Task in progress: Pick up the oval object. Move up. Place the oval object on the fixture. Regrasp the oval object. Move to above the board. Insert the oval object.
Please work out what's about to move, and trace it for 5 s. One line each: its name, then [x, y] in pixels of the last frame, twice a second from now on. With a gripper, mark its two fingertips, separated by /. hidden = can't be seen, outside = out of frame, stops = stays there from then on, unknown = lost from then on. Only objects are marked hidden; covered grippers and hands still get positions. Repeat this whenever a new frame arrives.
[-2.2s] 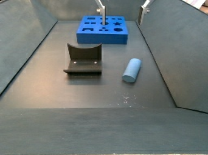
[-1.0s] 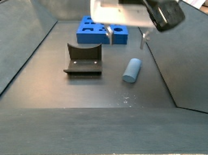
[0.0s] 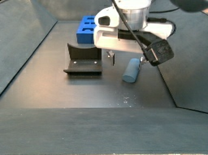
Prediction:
light blue oval peg: [132, 70] [132, 70] [130, 70] [130, 68] [131, 66] [131, 64] [133, 53] [136, 36] [137, 21] [123, 16] [110, 13]
gripper: [114, 64]/[138, 68] [117, 67]/[140, 71] [124, 69]/[135, 71] [124, 69]/[135, 71] [125, 68]/[135, 70] [125, 63]/[136, 65] [127, 53]/[139, 54] [130, 37]/[143, 38] [131, 21]/[145, 22] [115, 15]/[129, 16] [101, 13]/[115, 14]

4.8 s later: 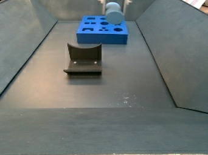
light blue oval peg: [114, 13] [103, 12] [91, 14] [84, 14] [84, 15] [84, 28] [84, 49] [84, 54] stops
gripper: [107, 13]/[120, 14] [94, 12]/[108, 13] [85, 16]/[97, 17] [76, 15]/[89, 16] [77, 14]/[90, 14] [78, 29]/[90, 29] [79, 48]/[89, 48] [78, 53]/[89, 53] [70, 45]/[93, 46] [66, 27]/[93, 27] [67, 6]/[94, 5]

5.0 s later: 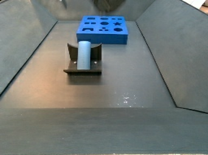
light blue oval peg: [84, 56] [84, 56] [84, 56] [84, 56] [84, 56] [84, 56] [84, 56] [84, 56] [84, 56] [84, 56] [85, 51]
gripper: [67, 6]/[94, 5] [68, 5]/[95, 3] [68, 6]/[95, 4] [68, 6]/[96, 4] [68, 5]/[97, 4] [68, 4]/[97, 3] [69, 12]/[98, 10] [73, 34]/[99, 32] [74, 48]/[98, 46] [74, 53]/[97, 51] [80, 51]/[91, 50]

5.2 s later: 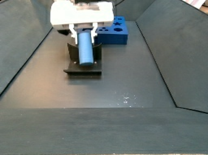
light blue oval peg: [85, 49] [86, 33] [87, 15] [87, 3] hidden hidden hidden hidden hidden [104, 1] [104, 3]
gripper: [80, 46]/[92, 45] [80, 31]/[93, 30] [80, 10]/[95, 10] outside outside outside outside outside outside outside outside

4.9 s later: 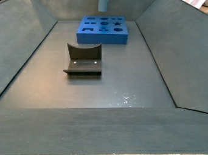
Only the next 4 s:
light blue oval peg: [104, 2] [106, 6] [106, 8] [103, 9] [104, 9] [106, 11] [107, 16] [103, 18] [102, 18]
gripper: outside [103, 2]/[110, 2] [103, 5]/[110, 5] [99, 5]/[106, 6] [100, 5]/[107, 6] [104, 9]/[111, 10] [103, 14]/[110, 14] [99, 16]/[106, 17] [98, 16]/[105, 17]

